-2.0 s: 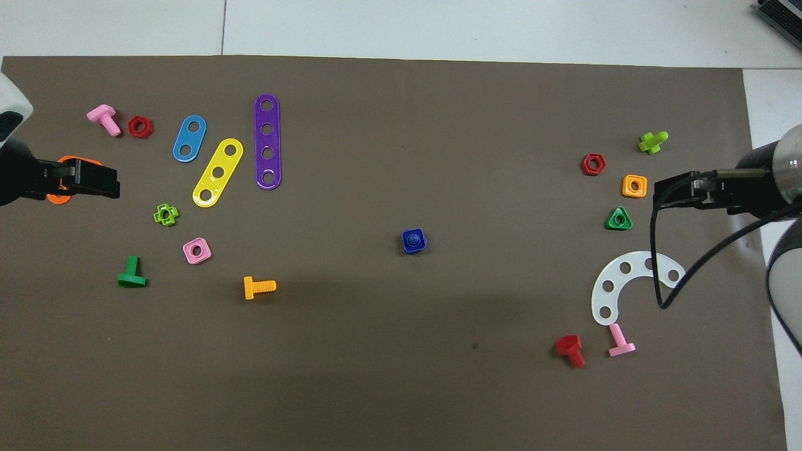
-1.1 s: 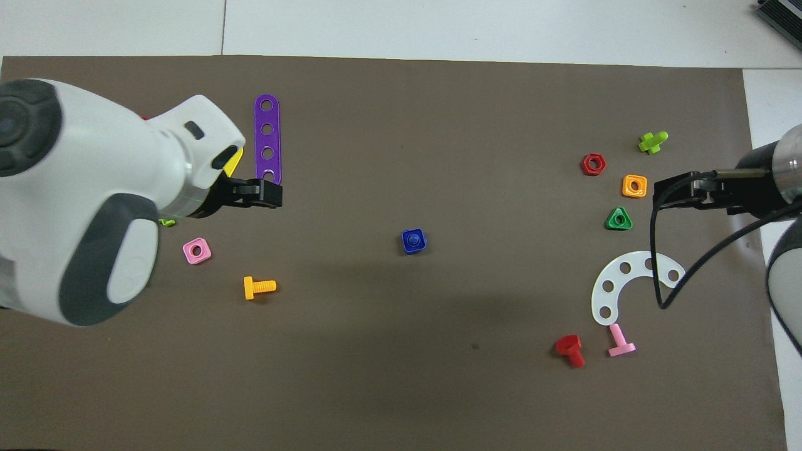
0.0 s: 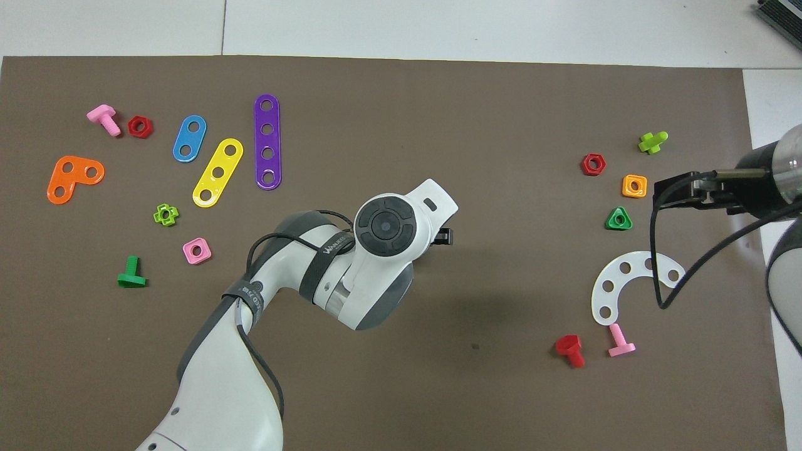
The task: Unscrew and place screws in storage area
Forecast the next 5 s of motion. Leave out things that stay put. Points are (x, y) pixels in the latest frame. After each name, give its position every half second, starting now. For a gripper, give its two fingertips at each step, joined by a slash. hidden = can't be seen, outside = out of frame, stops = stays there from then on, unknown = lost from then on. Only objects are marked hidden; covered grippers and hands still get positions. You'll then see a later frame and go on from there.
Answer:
blue square nut: hidden hidden hidden hidden hidden (314, 196) (291, 203) (267, 209) (254, 213) stops
robot's left gripper: (434, 233)/(391, 232) (434, 235)/(394, 233) (430, 236)/(395, 234) (424, 234)/(403, 234) (397, 211)/(374, 211) (276, 189)/(254, 188) (263, 208)/(229, 205) (210, 191)/(162, 192) (89, 234)/(29, 242) (38, 210)/outside (58, 193)/outside
robot's right gripper: (729, 206)/(659, 202) (729, 206)/(659, 202) (729, 206)/(659, 202) (729, 206)/(659, 202) (728, 206)/(659, 203) (675, 212)/(610, 212) (583, 222)/(526, 222) (475, 232)/(427, 230) (440, 235)/(401, 235) (433, 233)/(403, 233) (424, 231)/(415, 231)

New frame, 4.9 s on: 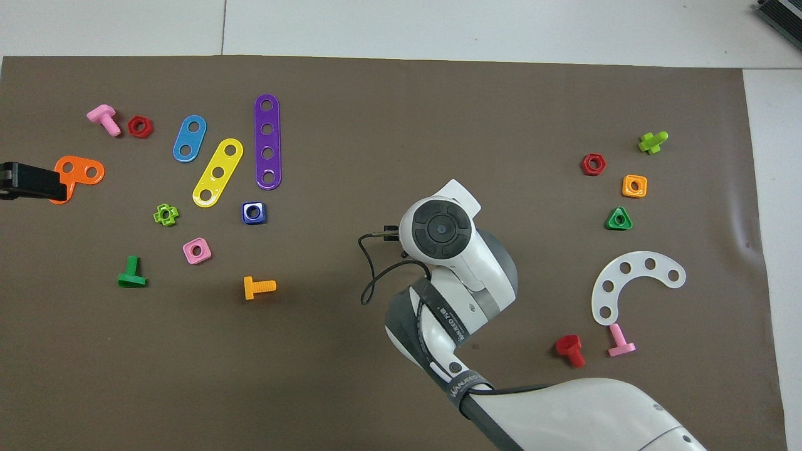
blue triangular-head screw: hidden (456, 223) (540, 206) (559, 223) stops
robot's right gripper: (423, 233)/(413, 232) (461, 209)/(452, 209) (549, 197)/(540, 196) (568, 214)/(559, 213) (583, 221)/(551, 218) (627, 216)/(575, 211) (686, 195)/(622, 187) (712, 197)/(642, 189) (716, 204)/(647, 198) (718, 204)/(649, 197) (721, 217)/(651, 210)

